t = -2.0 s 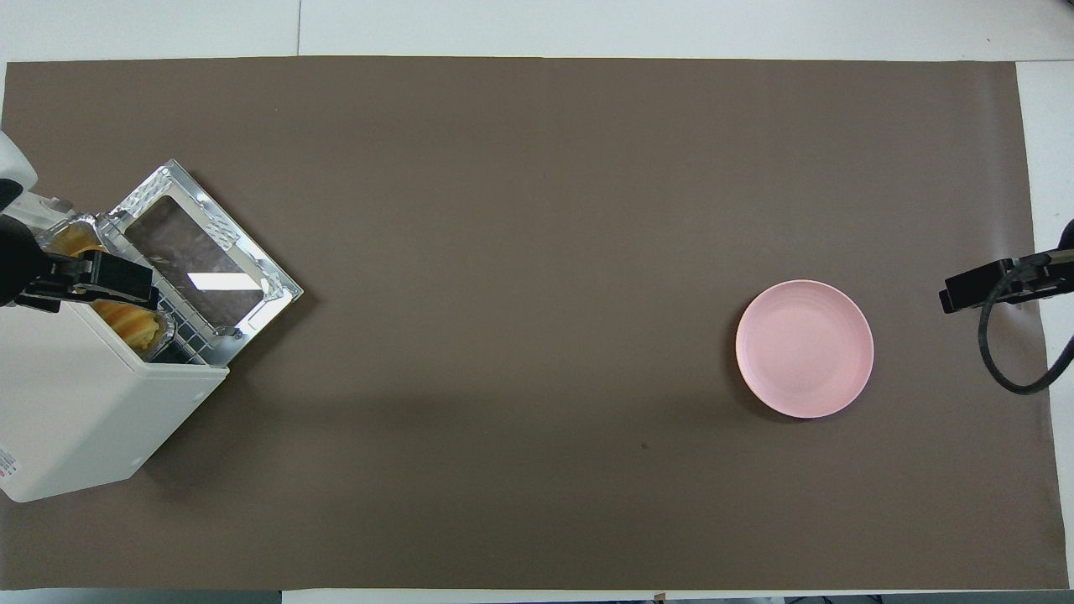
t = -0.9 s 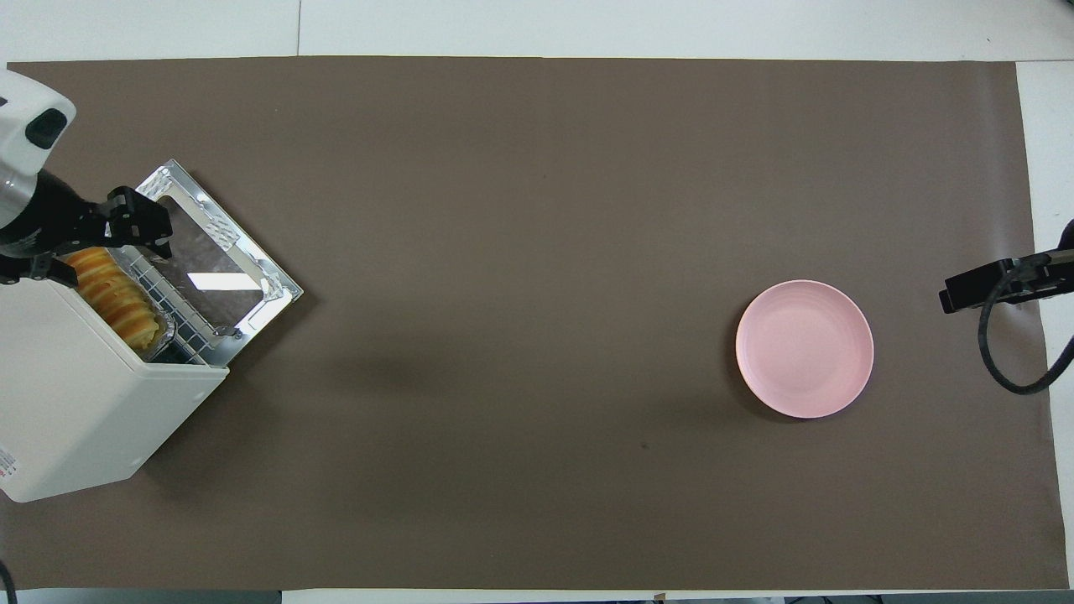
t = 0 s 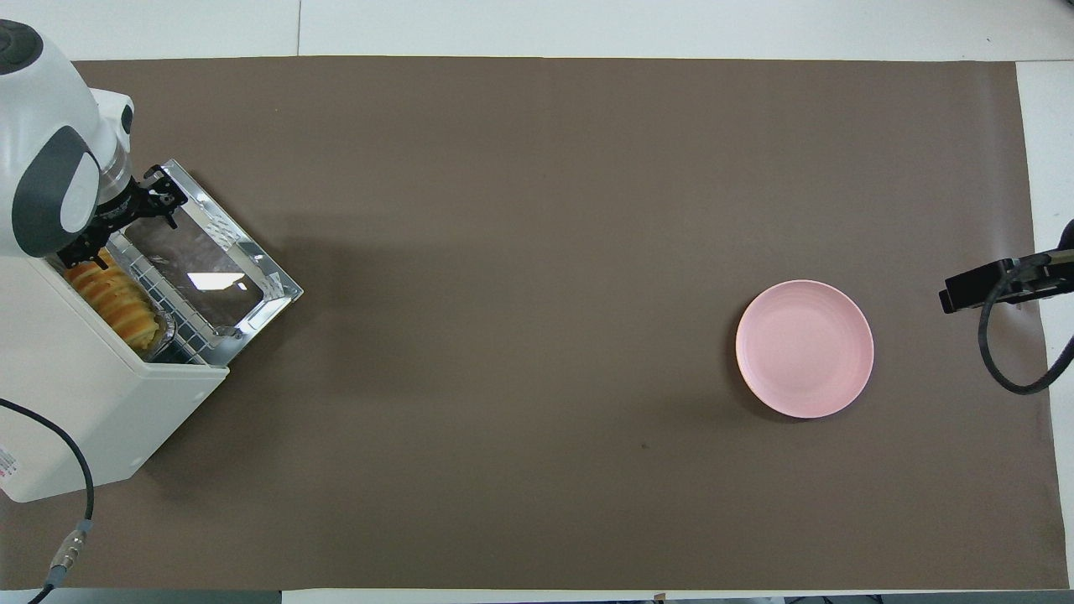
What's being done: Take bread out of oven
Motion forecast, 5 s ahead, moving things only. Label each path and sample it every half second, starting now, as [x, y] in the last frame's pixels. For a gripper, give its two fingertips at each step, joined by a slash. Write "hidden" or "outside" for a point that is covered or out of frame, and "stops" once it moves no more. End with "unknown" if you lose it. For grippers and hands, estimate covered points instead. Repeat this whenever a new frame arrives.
aluminum foil tray: [106, 290] [106, 290] [127, 294] [176, 284] [330, 270] [447, 293] [506, 314] [512, 321] stops
golden ridged bread loaf: [111, 297] [111, 297] [130, 299] [184, 272] [343, 253] [460, 284] [514, 311] [522, 316] stops
robot's left gripper: [163, 222]/[98, 259] [179, 237]/[123, 273] [169, 266]/[147, 281] [192, 255]/[191, 256] [375, 216]/[374, 216] [506, 265]/[505, 265] [550, 307]/[549, 307] [562, 288]/[524, 295] [324, 203]/[249, 230] [168, 306]/[77, 319] [185, 337]/[94, 348]
robot's right gripper: [1041, 287]/[950, 301] [1041, 287]/[950, 301] [1035, 287]/[944, 301] [1035, 287]/[944, 301] [1035, 287]/[944, 301] [1042, 287]/[951, 301] [1040, 287]/[949, 301] [1038, 287]/[948, 301] [974, 269]/[888, 286] [749, 245]/[677, 257] [611, 271]/[547, 284]

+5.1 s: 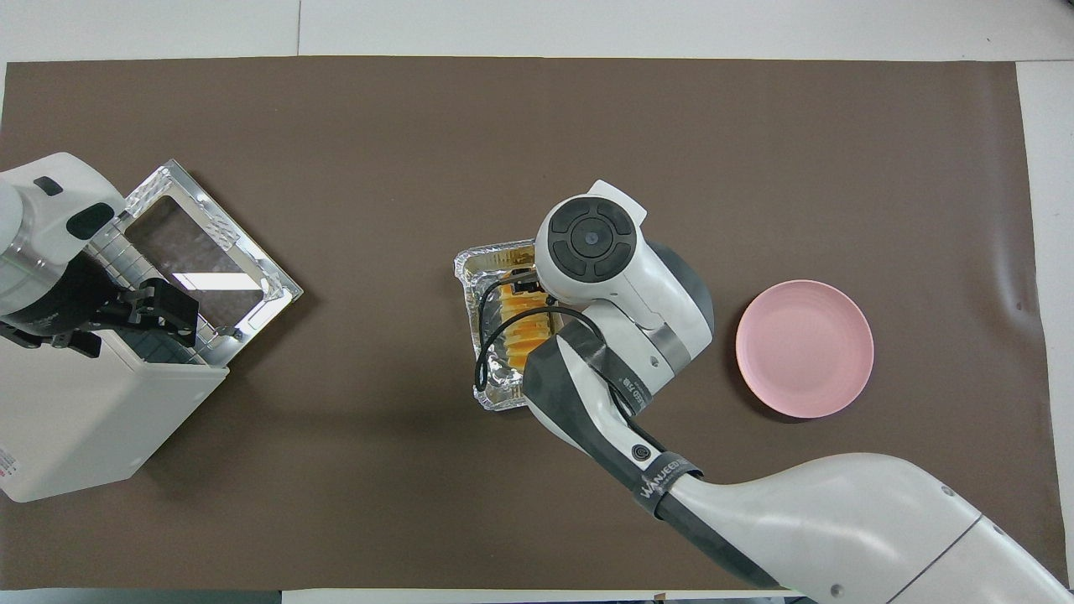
aluminum foil tray: [515, 324] [515, 324] [515, 324] [516, 317] [563, 278] [667, 215] [742, 187] [768, 176] stops
golden ridged bread loaf: [525, 319] [525, 319] [525, 319] [530, 314] [576, 275] [675, 215] [744, 190] [765, 182] stops
robot's left gripper: [185, 335]/[95, 346] [185, 329]/[96, 341] [166, 318]/[76, 331] stops
robot's right gripper: [600, 271]/[539, 282] [597, 269]/[538, 279] [590, 285]/[552, 292] [559, 287]/[558, 287] [593, 244]/[592, 244] [732, 185]/[731, 185] [785, 166]/[784, 166] [802, 154]/[801, 154] [809, 153]/[808, 153] [827, 140]/[795, 141] [818, 142]/[758, 149]

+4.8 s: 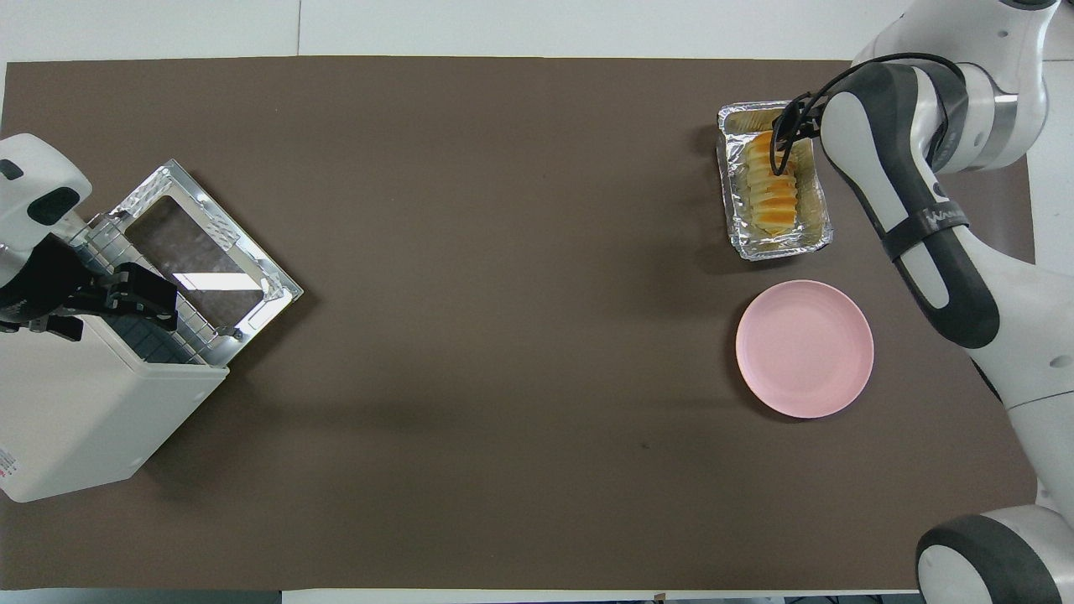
golden ridged bread loaf: [772, 183] [772, 183] [772, 183] [771, 183] [783, 184] [807, 216] [808, 301] [805, 345] [796, 342] stops
robot's right gripper: [842, 137]/[783, 142] [801, 152]/[742, 158] [794, 162]/[737, 164] [776, 163]/[756, 164] [784, 163]/[779, 163] [809, 187]/[803, 187] [810, 292]/[804, 292] [808, 328]/[802, 328] [809, 329]/[794, 329] [854, 313]/[791, 316] [976, 267]/[900, 283]

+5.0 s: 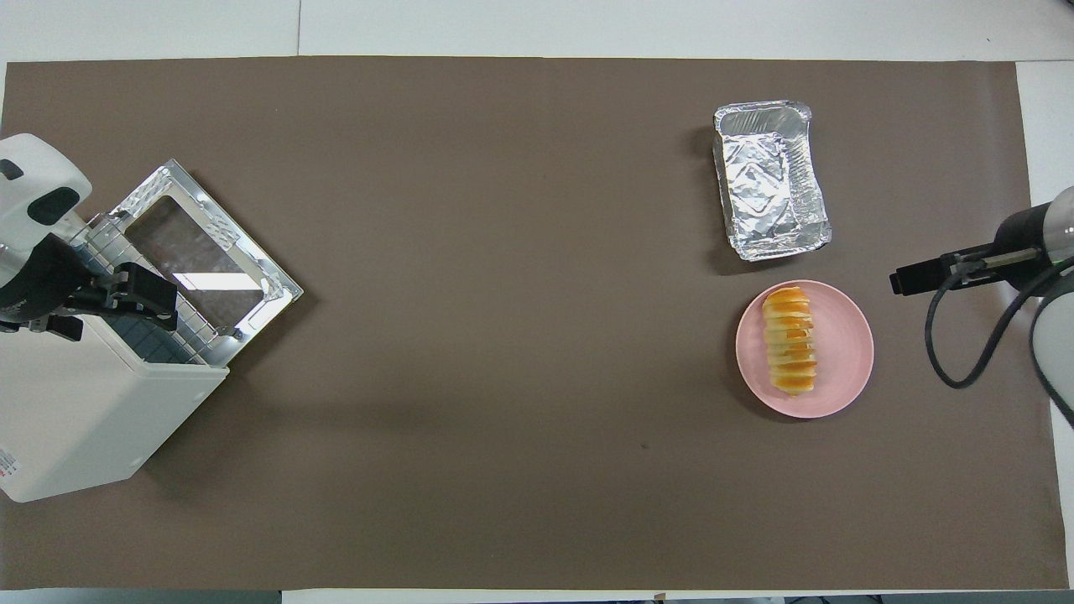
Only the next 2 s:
robot's right gripper: [978, 267]/[901, 283] [1059, 287]/[975, 314] outside/[994, 300] stops

